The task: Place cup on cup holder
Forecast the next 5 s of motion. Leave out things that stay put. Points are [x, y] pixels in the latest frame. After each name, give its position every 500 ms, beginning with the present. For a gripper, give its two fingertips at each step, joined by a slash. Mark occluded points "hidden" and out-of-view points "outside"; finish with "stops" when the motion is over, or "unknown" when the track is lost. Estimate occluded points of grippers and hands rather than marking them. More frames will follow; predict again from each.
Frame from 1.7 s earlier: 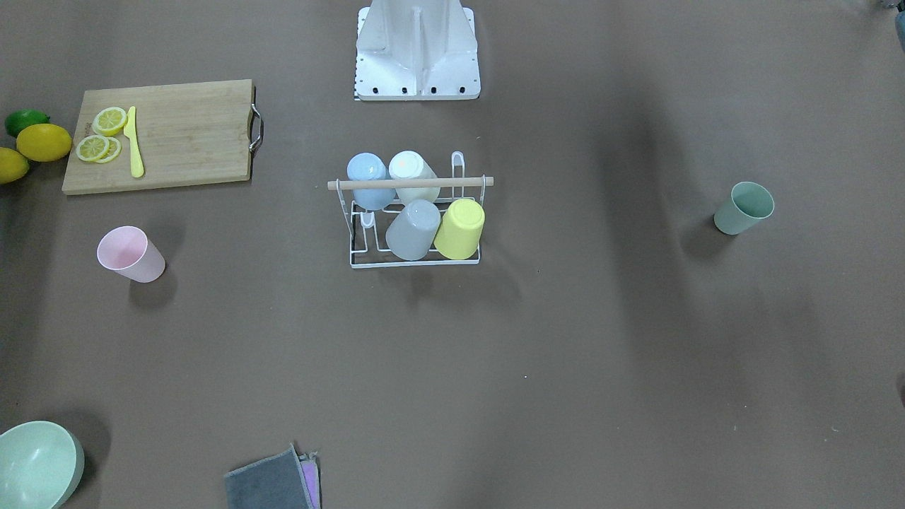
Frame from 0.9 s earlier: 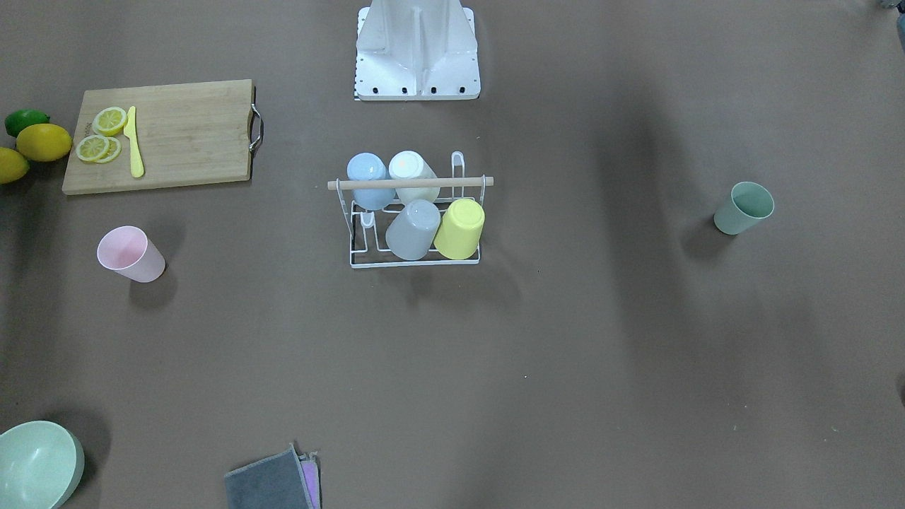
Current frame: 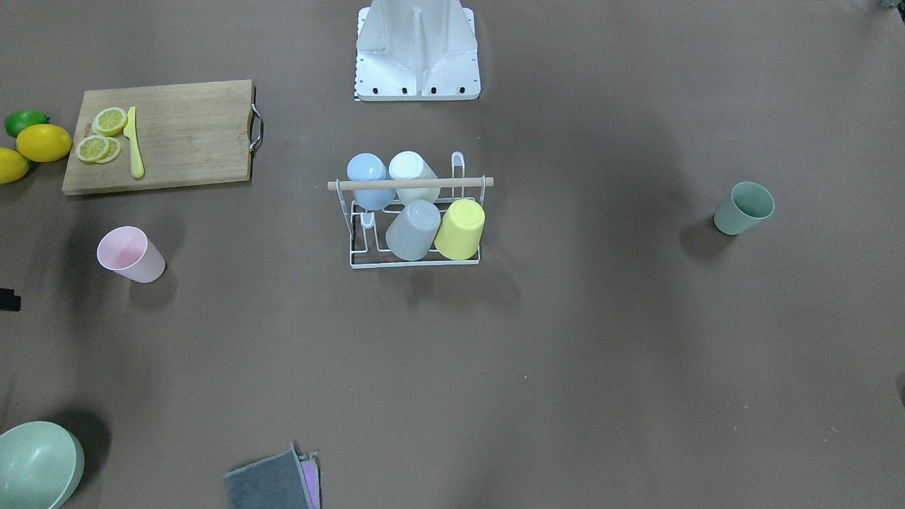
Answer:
robot's left gripper: outside outside outside/[904, 281] outside/[855, 272] [849, 252]/[803, 265] [798, 241]/[753, 250] [791, 228]/[746, 237] [787, 226]/[742, 235] [773, 224]/[729, 233] [760, 215]/[718, 223] [742, 211]/[712, 218]
robot's right gripper: [38, 301]/outside [107, 298]/[49, 306] [140, 284]/[85, 289] [166, 283]/[113, 288] [168, 285]/[117, 292] [173, 289]/[122, 295] [175, 281]/[125, 285] [178, 271]/[129, 276] [182, 267]/[133, 271] [181, 261]/[132, 265] [182, 258]/[137, 260]

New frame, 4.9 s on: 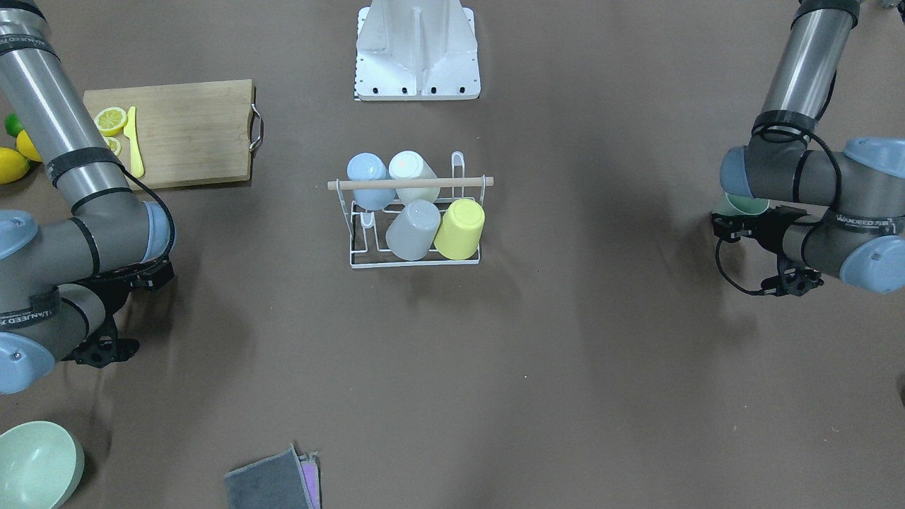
pink cup: hidden hidden hidden hidden hidden [168, 267] [148, 257] [128, 246] [159, 228] [224, 208] [260, 209]
green cup: [744, 208] [773, 221] [802, 235] [835, 272] [870, 317] [843, 320] [733, 266] [624, 211] [542, 173] [488, 151] [479, 150]
robot's left gripper: [746, 211]/[711, 218] [753, 217]/[723, 223] [812, 255]/[782, 261] [866, 305]/[834, 312] [889, 344]/[858, 349] outside/[903, 371] [860, 350]/[823, 315] [622, 222]/[579, 176] [521, 172]/[483, 136] [505, 169]/[469, 142] [496, 167]/[461, 141]
robot's right gripper: [181, 258]/[134, 261] [180, 256]/[145, 258] [176, 259]/[142, 262] [176, 267]/[147, 281] [209, 270]/[195, 297] [205, 238]/[211, 279] [175, 211]/[193, 258] [148, 210]/[164, 255] [174, 192]/[187, 231] [234, 175]/[244, 207] [269, 176]/[276, 203]

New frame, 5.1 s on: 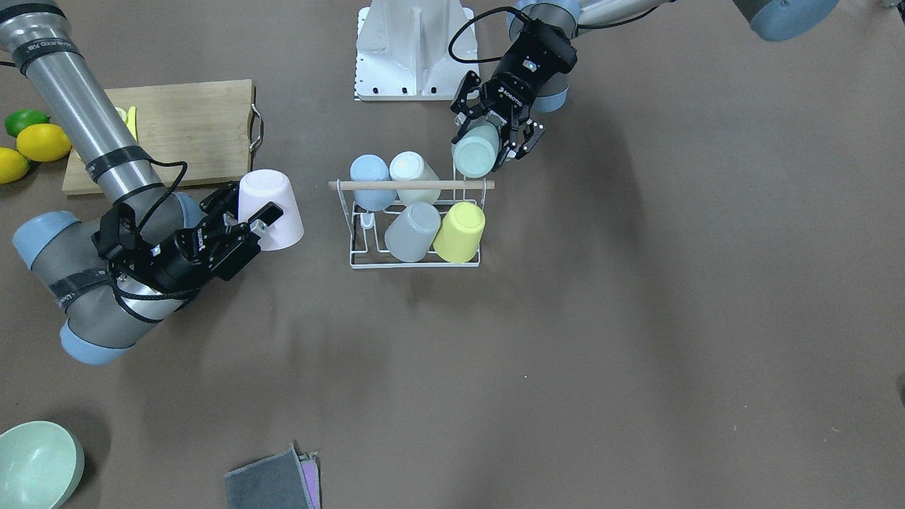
pink cup: [270, 209] [297, 206] [325, 202] [350, 199] [362, 198] [365, 210] [368, 221] stops
green cup: [477, 150] [473, 153] [469, 156] [465, 160] [461, 173] stops
robot's left gripper: [492, 164]/[456, 139] [479, 164]/[444, 139] [478, 170]/[443, 145] [481, 172]/[445, 148] [491, 172]/[442, 139] [537, 195]/[478, 168] [677, 266]/[598, 259] [827, 352]/[743, 353] [879, 366]/[805, 371] [893, 322]/[830, 328] outside/[858, 270]
robot's right gripper: [278, 179]/[285, 205] [312, 176]/[322, 202] [341, 170]/[353, 196] [356, 171]/[369, 196] [366, 170]/[380, 194] [371, 167]/[386, 190] [364, 167]/[384, 200] [352, 168]/[373, 209] [285, 192]/[323, 253] [229, 250]/[279, 303] [277, 298]/[288, 319]

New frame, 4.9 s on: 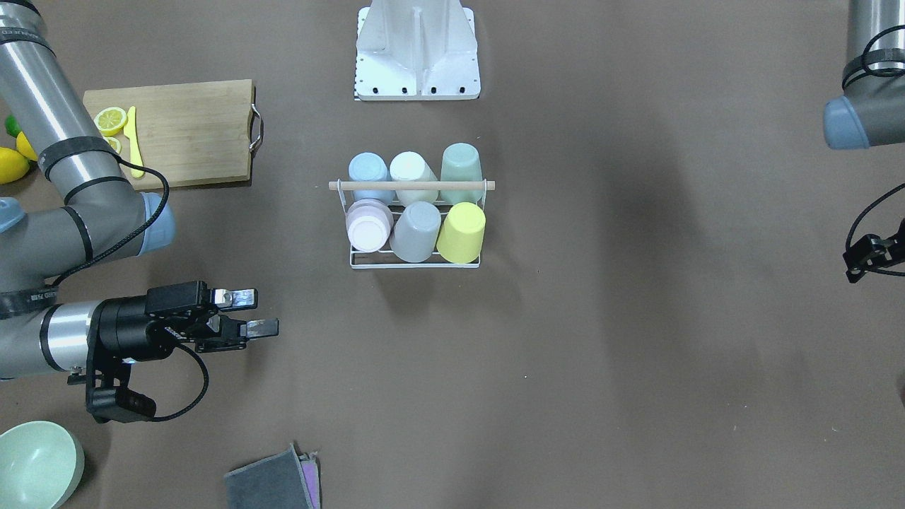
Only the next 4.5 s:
robot's left gripper: outside/[849, 282] outside/[888, 241] outside/[904, 221] outside/[902, 221] outside/[903, 223] outside/[892, 216] outside/[876, 194] outside/[880, 177] outside/[892, 178] outside/[889, 181]
robot's right gripper: [265, 295]/[288, 323] [295, 276]/[286, 286] [270, 227]/[244, 237] [183, 215]/[156, 235] [127, 193]/[101, 227] [89, 174]/[60, 206] [28, 187]/outside outside outside outside

